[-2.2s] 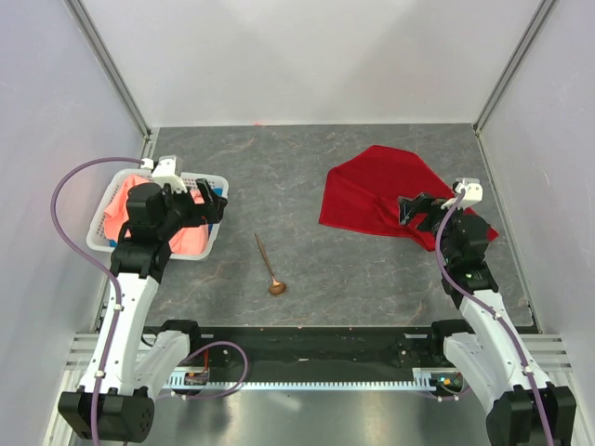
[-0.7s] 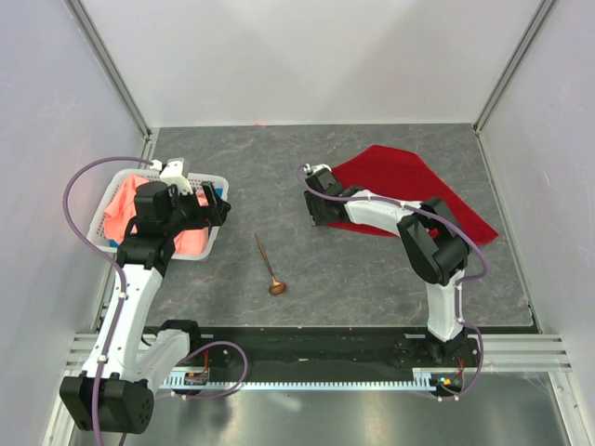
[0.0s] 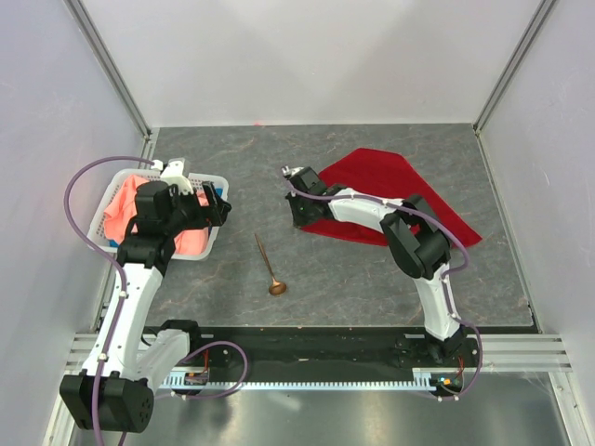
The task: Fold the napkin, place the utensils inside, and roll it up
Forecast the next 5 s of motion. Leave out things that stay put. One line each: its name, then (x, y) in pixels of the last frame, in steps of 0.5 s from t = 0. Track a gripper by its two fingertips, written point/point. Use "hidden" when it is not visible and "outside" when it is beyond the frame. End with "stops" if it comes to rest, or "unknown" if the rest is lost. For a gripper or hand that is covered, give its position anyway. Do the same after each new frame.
red cloth napkin: (378, 201) (375, 203) (372, 205) (369, 207) (367, 210) (366, 210) (364, 211) (360, 211) (360, 211) (358, 212) (367, 197)
robot's left gripper: (202, 207)/(229, 205) (242, 220)/(265, 219) (271, 234)/(293, 234) (274, 231)/(294, 230) (283, 229)/(296, 229) (295, 227)/(295, 227) (283, 222)/(283, 222) (277, 220)/(277, 220) (277, 224)/(277, 224) (276, 222)/(276, 222) (265, 192)/(265, 192)
robot's right gripper: (296, 224)/(296, 224) (292, 205)/(310, 198) (329, 218)/(350, 210) (348, 221)/(348, 221) (358, 228)/(358, 228) (360, 223)/(360, 223) (356, 212)/(358, 212) (344, 237)/(363, 230) (324, 232)/(341, 225) (331, 226)/(331, 226) (391, 159)/(391, 159)

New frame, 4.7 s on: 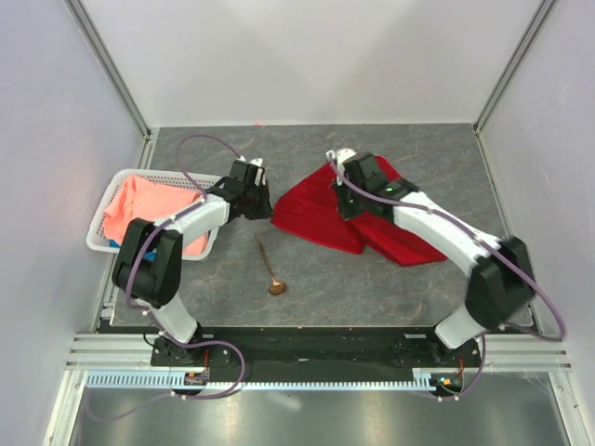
red cloth napkin: (358, 212) (372, 191) (376, 206) (342, 209) (364, 125) (364, 177) (363, 207) (363, 212) (364, 213) (366, 216) (369, 218)
robot's left gripper: (273, 215)/(273, 215) (255, 180)/(255, 180) (234, 148)/(234, 148) (266, 119)/(266, 119) (279, 70)/(279, 70) (266, 187)/(267, 186) (246, 202)/(267, 199) (251, 186)/(272, 184) (250, 193)/(272, 192) (249, 192)/(271, 191) (261, 187)/(281, 181)
robot's right gripper: (339, 210)/(339, 210) (414, 154)/(414, 154) (472, 135)/(472, 135) (431, 122)/(431, 122) (454, 65)/(454, 65) (447, 177)/(458, 175) (427, 186)/(459, 186) (358, 215)/(380, 215) (357, 235)/(379, 237) (372, 258)/(396, 262) (383, 196)/(407, 200)

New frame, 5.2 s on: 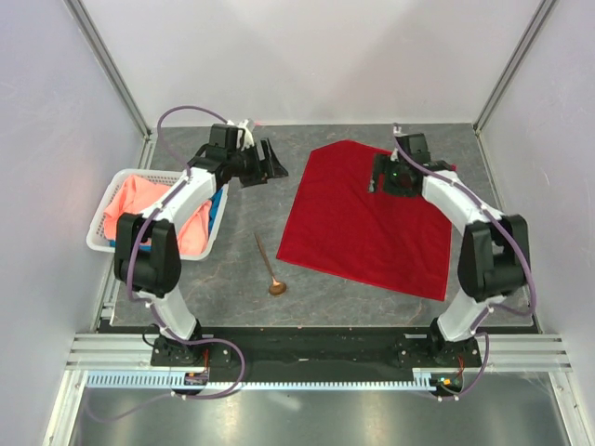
red cloth napkin: (370, 219) (370, 219) (369, 229) (370, 239) (372, 242) (372, 242) (372, 242) (373, 242) (380, 249) stops
robot's left gripper: (267, 180)/(286, 173) (272, 167)/(291, 161) (273, 174)/(291, 166) (280, 193)/(298, 186) (281, 195)/(297, 188) (284, 193)/(297, 187) (288, 193)/(302, 188) (296, 190)/(296, 190) (345, 211)/(345, 211) (337, 236)/(358, 245) (275, 194)/(298, 196)
robot's right gripper: (368, 190)/(391, 193) (304, 214)/(324, 209) (301, 241)/(320, 233) (300, 259)/(320, 250) (300, 248)/(321, 239) (300, 246)/(322, 237) (302, 243)/(324, 234) (305, 239)/(327, 230) (339, 212)/(366, 211) (376, 205)/(403, 213) (374, 242)/(391, 248)

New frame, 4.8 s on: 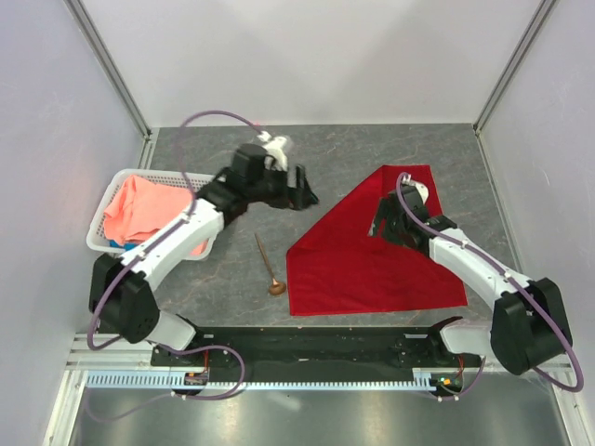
red cloth napkin: (383, 252) (383, 252) (383, 252) (385, 252) (390, 255) (394, 258) (396, 260) stops
robot's left gripper: (296, 198)/(319, 201) (271, 205)/(294, 208) (269, 203)/(292, 206) (268, 203)/(292, 206) (274, 206)/(296, 210) (277, 206)/(297, 211) (279, 207)/(299, 212) (281, 209)/(300, 214) (283, 209)/(301, 215) (283, 209)/(301, 215) (289, 214)/(306, 218)
robot's right gripper: (372, 231)/(394, 238) (375, 242)/(389, 247) (377, 244)/(387, 249) (384, 243)/(384, 243) (420, 243)/(420, 243) (444, 264)/(444, 264) (458, 278)/(458, 278) (463, 287)/(463, 287) (467, 288)/(467, 288) (455, 275)/(481, 295) (450, 230)/(473, 249)

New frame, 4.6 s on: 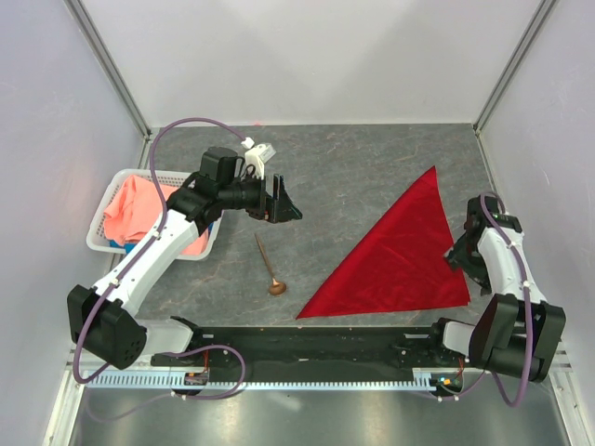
red cloth napkin: (399, 261) (399, 261) (399, 261) (399, 261) (399, 261) (399, 261) (399, 261) (393, 258) (377, 248) (366, 242) (366, 242)
robot's left gripper: (283, 209)/(301, 215) (295, 217)/(312, 221) (339, 220)/(353, 223) (352, 222)/(364, 225) (364, 230)/(374, 233) (369, 232)/(376, 235) (372, 234)/(372, 234) (369, 229)/(369, 229) (347, 221)/(347, 221) (336, 215)/(337, 215) (315, 190)/(334, 188)
robot's right gripper: (456, 271)/(481, 292) (447, 228)/(469, 245) (428, 224)/(450, 237) (420, 220)/(441, 232) (419, 219)/(439, 231) (419, 219)/(438, 231) (418, 221)/(438, 232) (419, 220)/(438, 232) (420, 222)/(439, 234) (420, 243)/(440, 256) (391, 243)/(410, 248)

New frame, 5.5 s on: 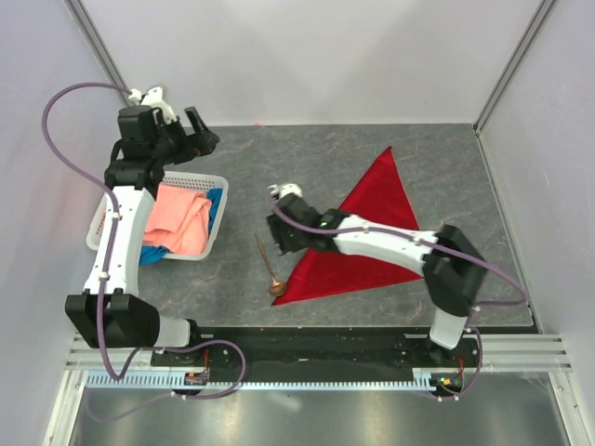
copper spoon: (270, 268) (270, 268) (270, 268) (267, 266) (278, 245) (317, 210) (339, 215) (343, 220) stops
robot's left gripper: (189, 147)/(217, 138) (181, 178)/(206, 166) (182, 177)/(206, 164) (183, 176)/(207, 164) (183, 177)/(206, 165) (186, 177)/(209, 165) (188, 176)/(210, 163) stops
robot's right gripper: (278, 245)/(295, 238) (260, 265)/(273, 257) (269, 270)/(275, 266) (269, 269)/(269, 269) (266, 242)/(266, 242) (328, 211)/(328, 211) (342, 215)/(342, 215) (345, 221)/(345, 221) (343, 223)/(343, 223) (341, 224)/(341, 224) (337, 222)/(344, 225)

